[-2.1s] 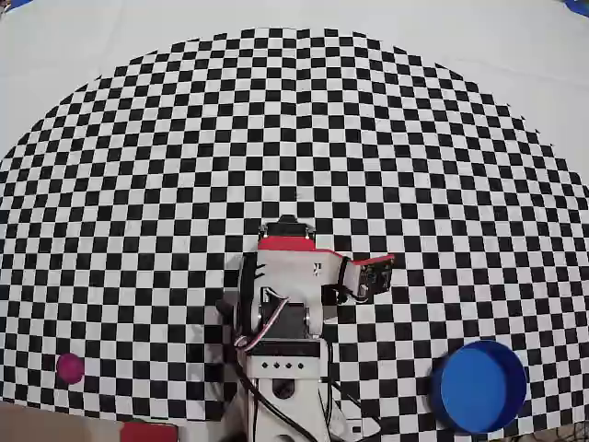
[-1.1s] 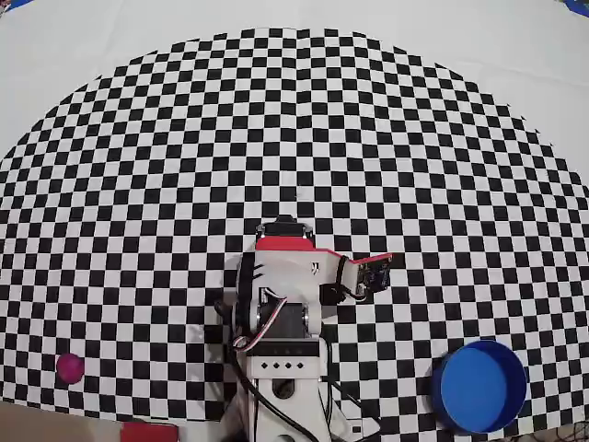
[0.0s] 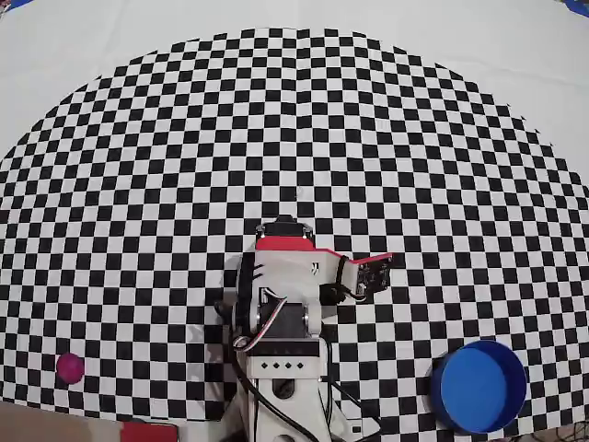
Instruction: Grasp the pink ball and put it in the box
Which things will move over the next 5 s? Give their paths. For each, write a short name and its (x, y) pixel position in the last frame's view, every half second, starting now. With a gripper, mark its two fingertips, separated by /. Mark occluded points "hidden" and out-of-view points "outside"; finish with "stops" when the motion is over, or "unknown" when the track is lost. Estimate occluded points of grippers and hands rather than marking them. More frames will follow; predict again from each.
gripper: (291, 195)/(291, 194) (291, 195)/(291, 194) (291, 195)/(291, 194) (291, 195)/(291, 194) (291, 191)/(291, 191) (289, 134)/(289, 133) (289, 110)/(289, 109) (297, 109)/(296, 108) (299, 107)/(298, 107) (299, 108)/(298, 108) (290, 106)/(263, 110)

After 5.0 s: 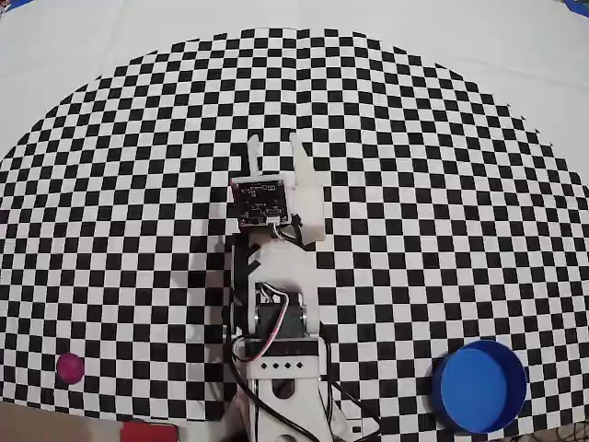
gripper: (290, 107)/(267, 110) (290, 105)/(242, 109) (282, 102)/(233, 106) (246, 100)/(198, 110) (211, 108)/(165, 124) (154, 131)/(112, 155) (106, 161)/(71, 193) (77, 189)/(47, 226) (55, 216)/(31, 256) (38, 245)/(20, 287) (29, 267)/(16, 310)

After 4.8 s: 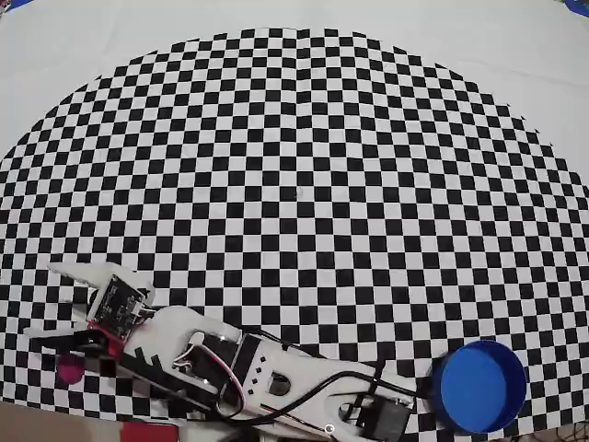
gripper: (31, 261)/(17, 304) (26, 278)/(16, 322) (21, 300)/(15, 344) (22, 309)/(18, 351) (22, 317)/(20, 359) (29, 325)/(26, 366) (25, 328)/(24, 367) (27, 330)/(26, 369) (31, 327)/(30, 365) stops

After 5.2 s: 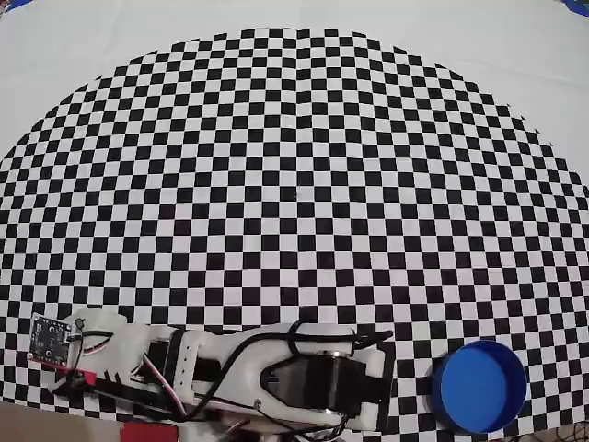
gripper: (30, 327)/(30, 365) (34, 327)/(34, 364) (44, 331)/(42, 367) (38, 328)/(37, 364) (37, 329)/(36, 364) (40, 333)/(40, 368) (45, 336)/(44, 371) (42, 337)/(41, 371) stops

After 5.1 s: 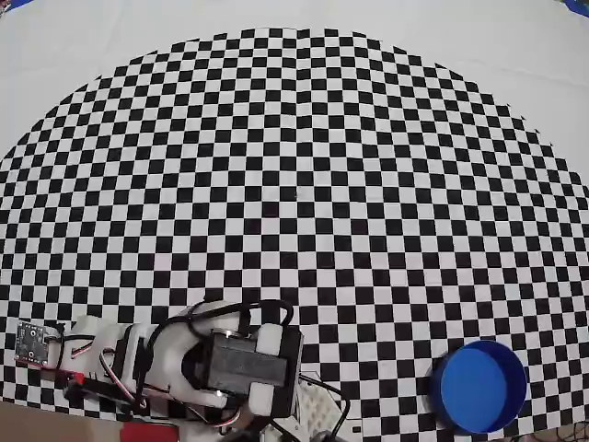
gripper: (43, 341)/(43, 375) (44, 342)/(45, 375) (43, 342)/(44, 375) (45, 343)/(45, 376) (44, 342)/(45, 375) (43, 342)/(43, 369) (43, 342)/(43, 358) (41, 341)/(41, 357) (29, 332)/(29, 348) (22, 321)/(22, 337) (16, 302)/(14, 320)

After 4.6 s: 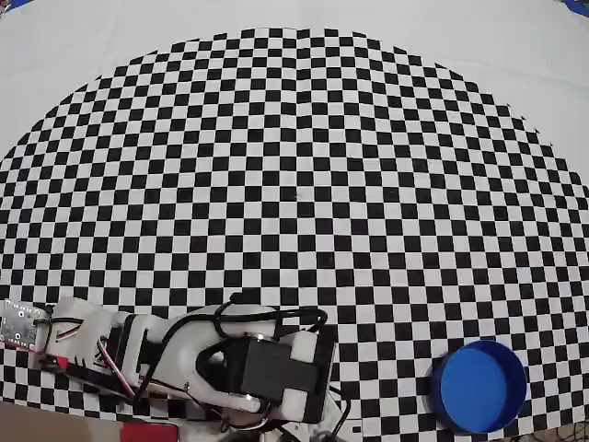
gripper: (21, 316)/(20, 333) (17, 297)/(15, 315) (22, 271)/(18, 289) (28, 254)/(24, 272) (40, 223)/(33, 241) (65, 189)/(55, 206) (97, 158)/(85, 173) (142, 127)/(126, 139) (180, 109)/(163, 120) (224, 105)/(206, 113) (274, 92)/(254, 97)

